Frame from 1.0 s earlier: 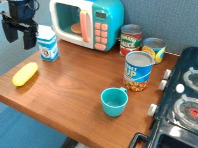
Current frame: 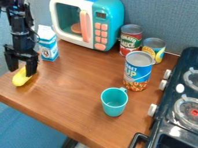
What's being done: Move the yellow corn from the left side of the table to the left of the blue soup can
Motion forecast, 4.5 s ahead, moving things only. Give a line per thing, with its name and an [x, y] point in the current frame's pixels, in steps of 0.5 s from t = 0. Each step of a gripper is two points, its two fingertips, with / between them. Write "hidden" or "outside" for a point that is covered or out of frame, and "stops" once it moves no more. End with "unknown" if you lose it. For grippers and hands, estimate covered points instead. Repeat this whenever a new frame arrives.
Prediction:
yellow corn: [25, 74] [31, 71] [36, 67] [55, 68] [76, 73] [86, 77] [96, 78] [98, 78] stops
black robot gripper: [14, 70]/[31, 75] [21, 69]/[38, 75] [29, 69]/[44, 74] [49, 71]/[63, 77] [70, 76]/[83, 82] [79, 80]/[92, 86] [88, 82]/[102, 87] [85, 78]/[100, 83] [63, 64]/[81, 68] [41, 50]/[61, 52]

